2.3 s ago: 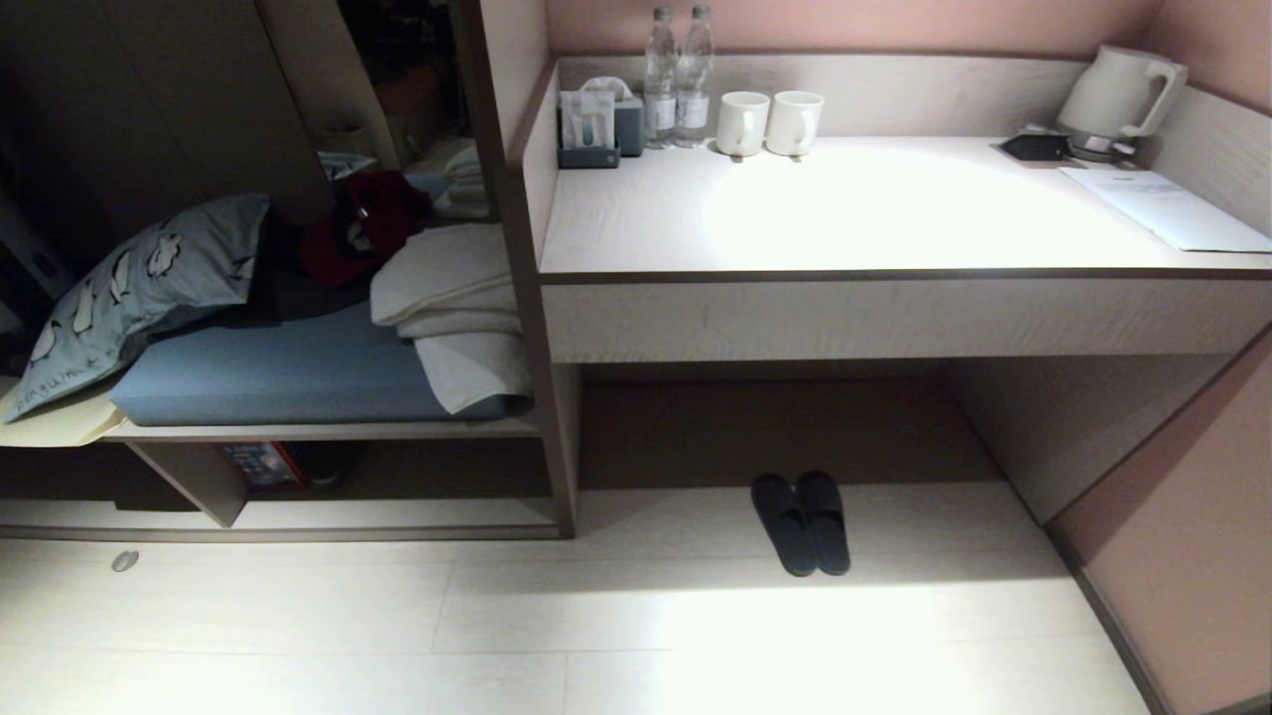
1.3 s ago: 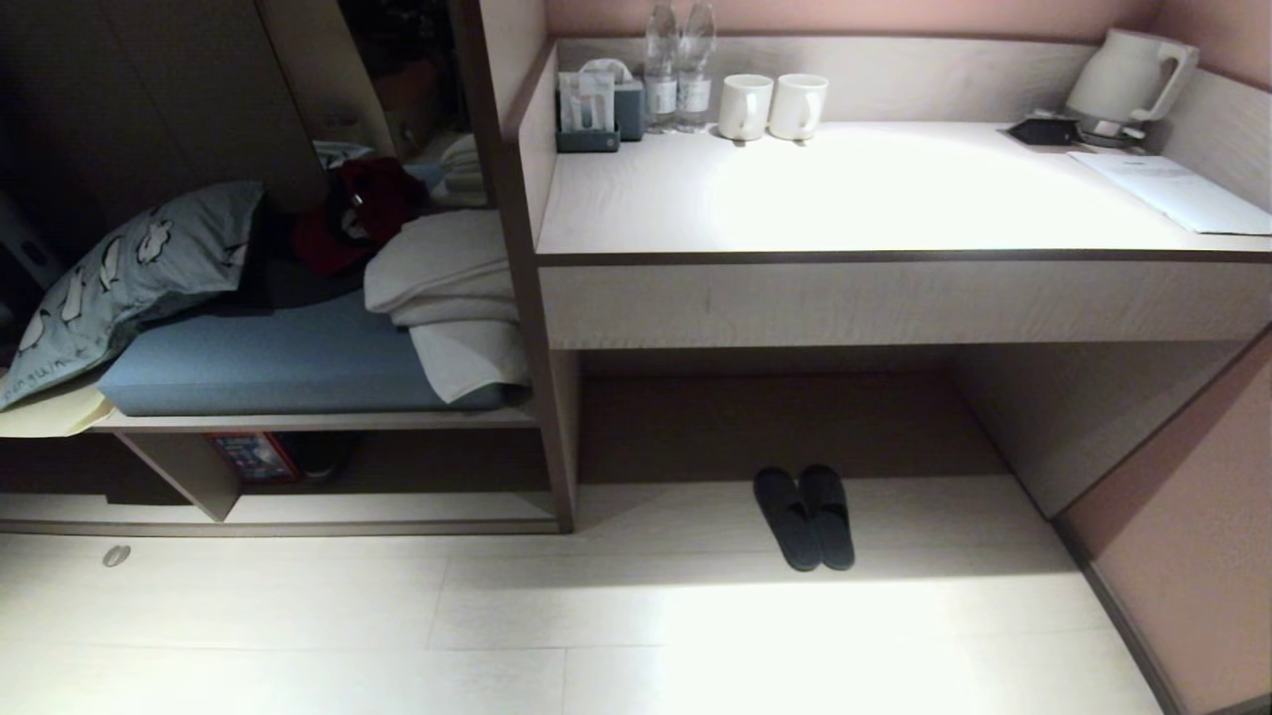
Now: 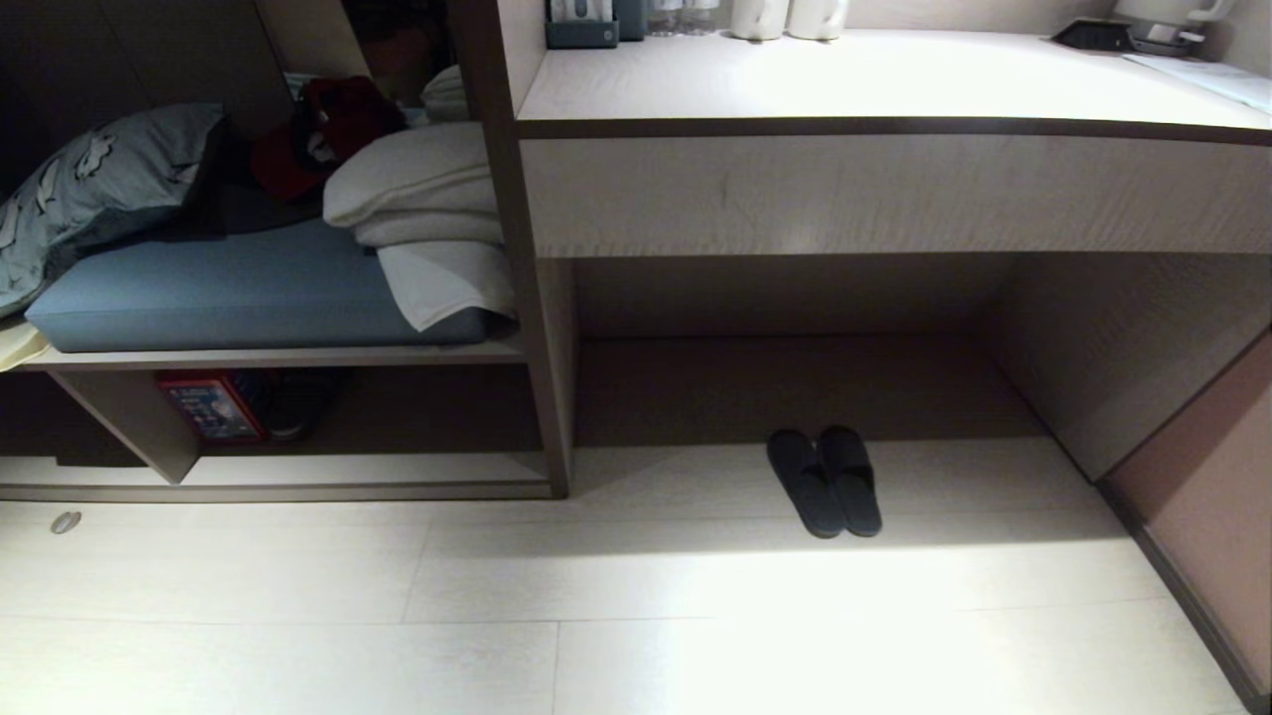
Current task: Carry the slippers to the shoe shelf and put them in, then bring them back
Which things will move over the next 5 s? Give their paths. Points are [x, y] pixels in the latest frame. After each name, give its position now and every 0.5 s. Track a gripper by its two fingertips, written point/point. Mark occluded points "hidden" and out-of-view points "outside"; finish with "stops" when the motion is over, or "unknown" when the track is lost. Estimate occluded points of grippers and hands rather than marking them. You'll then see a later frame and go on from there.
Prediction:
dark slipper: [803, 481] [803, 481] [803, 481] [803, 481] [803, 481] [809, 498] [813, 495] [817, 485] [826, 455] [835, 423] [845, 391]
dark slipper: [849, 479] [849, 479] [849, 479] [849, 479] [849, 479] [857, 496] [861, 493] [864, 483] [877, 453] [889, 421] [902, 389]

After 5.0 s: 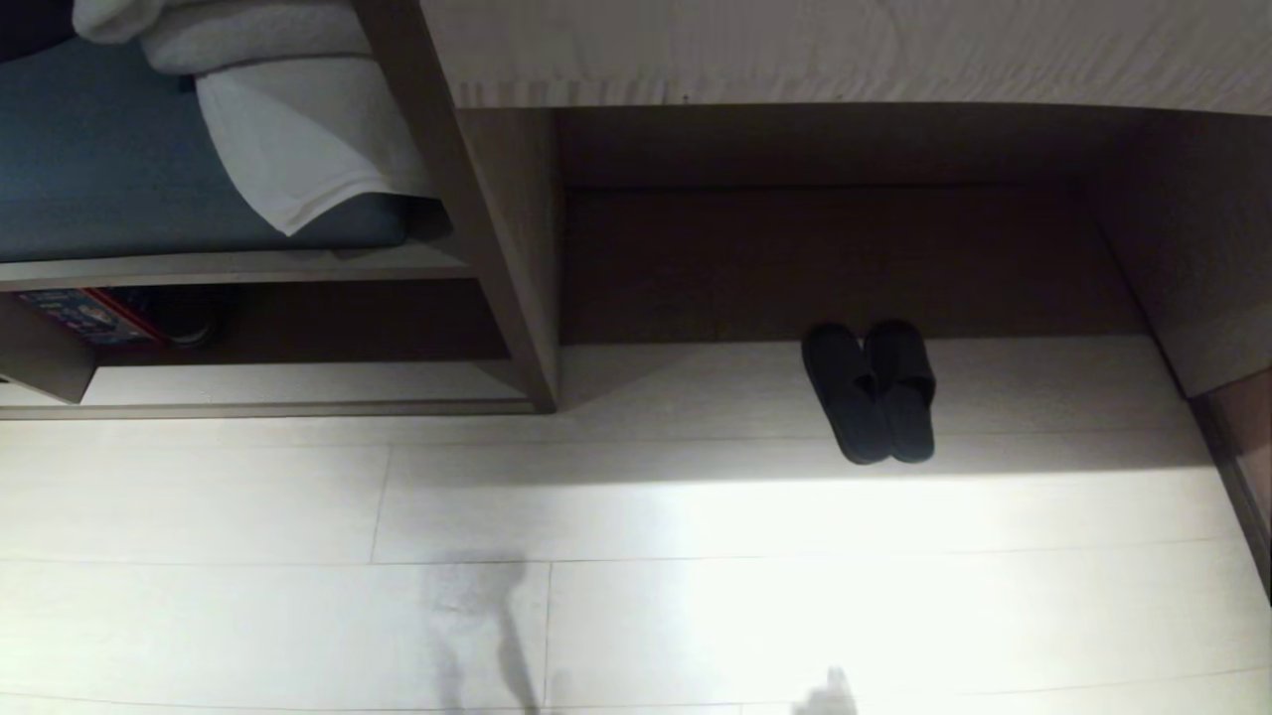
dark slipper: [845, 391] [861, 358] [882, 322] [909, 285] [943, 246] [989, 200] [1030, 170] [1063, 145] stops
dark slipper: [902, 389] [923, 356] [950, 320] [987, 282] [1029, 242] [1081, 198] [1128, 165] [1167, 139] stops

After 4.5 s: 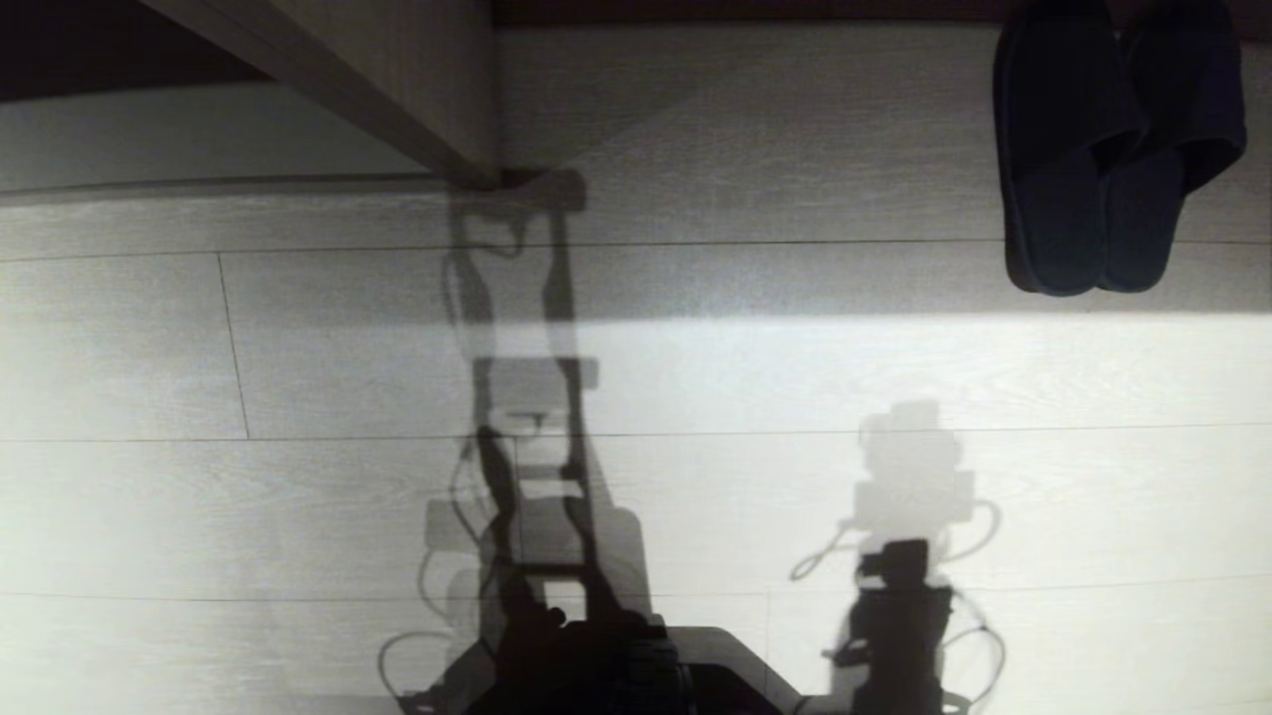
robot's right gripper: outside outside outside [1235, 470]/[1239, 470] [1190, 398]/[1194, 398] [1190, 293]/[1194, 294] [1173, 263]/[1224, 267] [1126, 249]/[1221, 264] [1114, 201]/[1212, 228] [1102, 174]/[1202, 199] [1114, 157]/[1216, 180]

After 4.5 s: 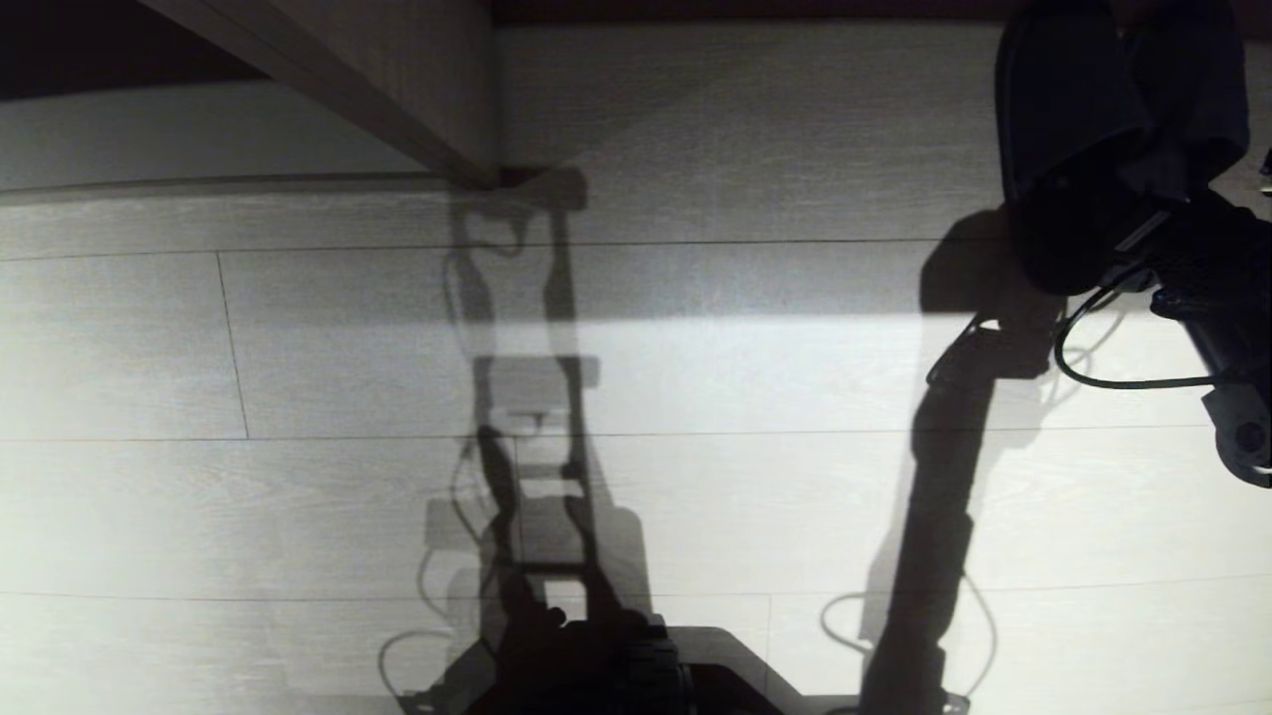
dark slipper: [1063, 145] [1063, 145] [1063, 145] [1063, 145] [1063, 145] [1067, 140] [1070, 134] [1074, 129] [1092, 126] [1113, 132] [1118, 162]
dark slipper: [1167, 139] [1167, 139] [1167, 139] [1167, 139] [1167, 139] [1168, 137] [1171, 132] [1175, 128] [1191, 127] [1207, 138] [1215, 178]
robot's right gripper: [1102, 173]/[1201, 197] [1114, 156]/[1216, 180] [1100, 151]/[1201, 171] [1090, 129]/[1192, 143] [1081, 121]/[1182, 133] [1077, 114]/[1178, 126] [1079, 105]/[1180, 118] [1103, 105]/[1164, 114] [1137, 107]/[1141, 107] [1149, 109]/[1153, 110] [1167, 122]/[1171, 123]

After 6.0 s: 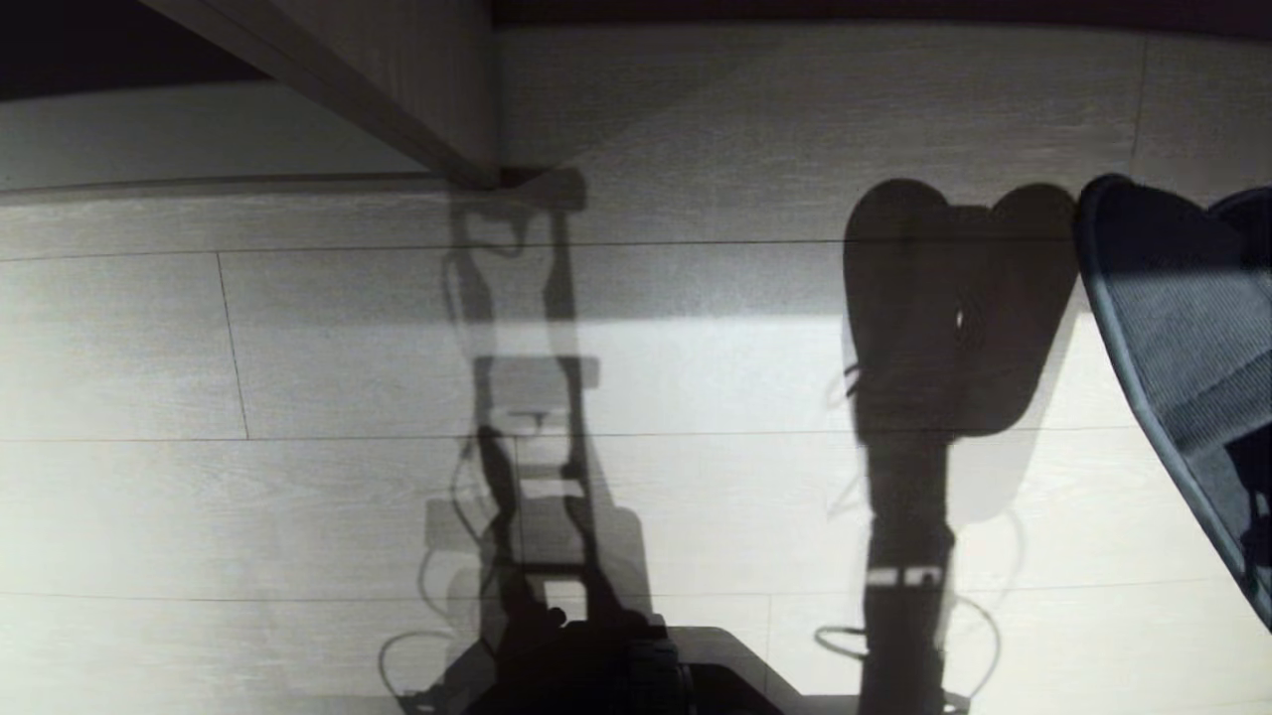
dark slipper: [1216, 417] [1202, 511] [1188, 604] [1181, 681] stops
dark slipper: [1266, 377] [1262, 472] [1259, 566] [1258, 644] stops
robot's right gripper: [1234, 354]/[1239, 355] outside outside outside outside stops

